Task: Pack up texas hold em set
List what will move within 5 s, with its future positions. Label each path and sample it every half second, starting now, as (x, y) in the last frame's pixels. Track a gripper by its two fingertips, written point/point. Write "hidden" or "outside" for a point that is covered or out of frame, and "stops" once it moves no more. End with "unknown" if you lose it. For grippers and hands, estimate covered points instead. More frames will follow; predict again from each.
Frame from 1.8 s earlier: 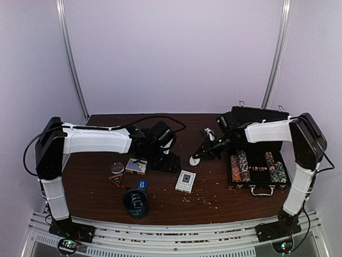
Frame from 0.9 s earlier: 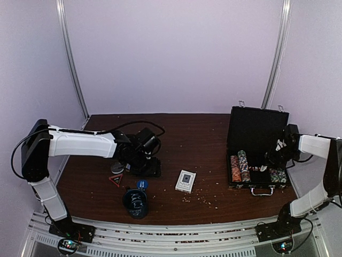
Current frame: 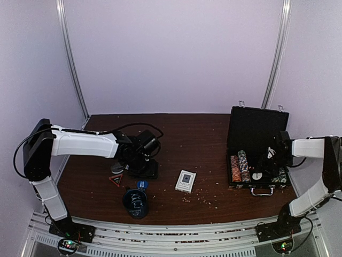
small stack of dark poker chips: (141, 190) (141, 190) (141, 190) (141, 190) (141, 190) (141, 190) (141, 190) (142, 189) (162, 176) (182, 164) (192, 163)
robot's left gripper: (143, 176)/(157, 176) (138, 181)/(152, 181) (132, 185)/(145, 186) (134, 185)/(147, 186) (136, 189)/(147, 190) (137, 190)/(147, 192) (138, 192)/(147, 193) (140, 191)/(148, 192) (162, 172)/(170, 172) (182, 159)/(190, 156) (189, 162)/(195, 159)
robot's right gripper: (254, 171)/(260, 175) (254, 161)/(265, 168) (253, 155)/(264, 163) (252, 156)/(262, 163) (252, 155)/(262, 162) (251, 155)/(261, 162) (251, 154)/(261, 162) (251, 154)/(261, 162) (246, 150)/(255, 157) (215, 144)/(224, 149) (198, 156)/(210, 157)

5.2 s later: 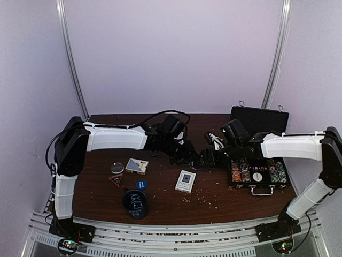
small stack of dark poker chips: (193, 164) (195, 163) (197, 162) (209, 155) (234, 142) (235, 145) (235, 152) stops
robot's left gripper: (193, 163)/(199, 160) (196, 162)/(202, 158) (196, 162)/(202, 159) (180, 155)/(195, 147) (146, 154)/(162, 146) (145, 155)/(161, 150) (145, 162)/(161, 159) (140, 171)/(156, 169) (139, 171)/(155, 169) (137, 170)/(153, 166) (133, 169)/(149, 165)
robot's right gripper: (194, 164)/(206, 165) (195, 166)/(204, 167) (196, 166)/(201, 167) (208, 157)/(214, 158) (235, 142)/(241, 141) (234, 145)/(239, 142) (237, 151)/(241, 147) (238, 155)/(241, 150) (235, 157)/(241, 148) (238, 139)/(248, 134) (239, 148)/(249, 150)

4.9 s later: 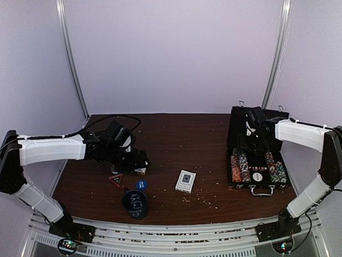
blue blind button: (142, 185) (142, 185) (142, 185) (142, 185) (142, 185) (142, 185) (141, 186) (141, 186) (141, 186) (141, 185) (151, 186)
robot's left gripper: (134, 169)/(150, 165) (132, 171)/(148, 167) (132, 171)/(148, 167) (129, 168)/(145, 164) (141, 164)/(158, 162) (138, 175)/(154, 174) (136, 183)/(150, 183) (135, 186)/(148, 185) (135, 185)/(148, 186) (137, 184)/(148, 185) (149, 183)/(159, 185)
robot's right gripper: (238, 147)/(249, 149) (237, 148)/(244, 150) (230, 149)/(236, 150) (231, 140)/(239, 142) (236, 139)/(248, 141) (241, 142)/(253, 144) (240, 142)/(252, 144) (239, 146)/(250, 148) (238, 146)/(249, 149) (237, 146)/(249, 149) (224, 151)/(234, 153)

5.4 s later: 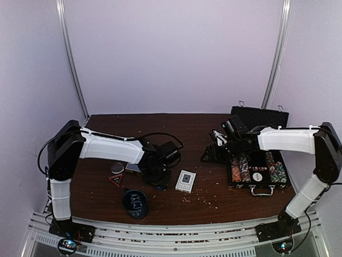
blue blind button: (160, 186) hidden hidden hidden hidden hidden hidden (194, 156) (229, 155) (258, 156) (255, 159)
white playing card box: (185, 182) (185, 182) (185, 182) (184, 182) (183, 183) (182, 185) stops
robot's left gripper: (156, 185)/(166, 187) (159, 186)/(168, 188) (163, 188)/(172, 190) (164, 188)/(174, 190) (164, 185)/(174, 187) (166, 183)/(176, 186) (167, 184)/(177, 187) (160, 179)/(177, 183) (144, 168)/(164, 169) (135, 156)/(154, 154) (141, 156)/(160, 155)
robot's right gripper: (201, 160)/(211, 162) (184, 169)/(191, 172) (175, 175)/(181, 179) (173, 176)/(179, 180) (173, 177)/(178, 180) (171, 180)/(175, 183) (171, 185)/(173, 186) (176, 177)/(176, 177) (237, 142)/(238, 142) (262, 153)/(262, 153) (256, 158)/(257, 158)

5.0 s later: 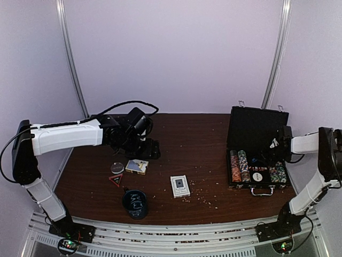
white playing card box: (180, 186) (180, 186) (180, 186) (184, 187) (189, 187) (191, 191) (191, 191) (197, 177) (202, 172) (206, 172) (231, 161)
robot's left gripper: (141, 156)/(160, 155) (140, 160)/(158, 159) (157, 167)/(174, 166) (167, 185)/(184, 185) (189, 181)/(205, 182) (187, 186)/(203, 195) (182, 188)/(194, 197) (186, 180)/(198, 188) (194, 171)/(207, 179) (196, 171)/(208, 179) (187, 164)/(207, 174)
robot's right gripper: (256, 158)/(256, 158) (253, 156)/(257, 160) (259, 145)/(267, 151) (255, 149)/(263, 154) (255, 153)/(263, 158) (253, 156)/(261, 161) (252, 159)/(260, 165) (230, 165)/(238, 171) (217, 158)/(223, 166) (206, 166)/(211, 172) (212, 159)/(214, 160)

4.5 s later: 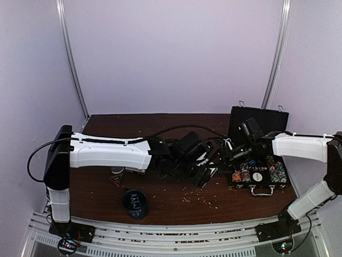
white playing card box: (206, 172) (232, 160) (258, 148) (258, 153) (255, 154) (256, 156) (257, 159) stops
robot's left gripper: (196, 171)/(208, 179) (187, 164)/(207, 174) (135, 155)/(156, 154) (132, 153)/(151, 150) (137, 150)/(156, 148) (137, 151)/(156, 149) (137, 150)/(156, 149) (137, 150)/(156, 149) (137, 151)/(156, 149) (136, 152)/(155, 151) (123, 162)/(142, 160)
robot's right gripper: (206, 166)/(211, 172) (212, 159)/(214, 160) (267, 140)/(269, 141) (261, 153)/(263, 154) (258, 151)/(260, 152) (258, 153)/(262, 157) (268, 137)/(278, 142) (263, 154)/(270, 157) (261, 158)/(265, 160) (258, 159)/(263, 160) (257, 151)/(265, 153)

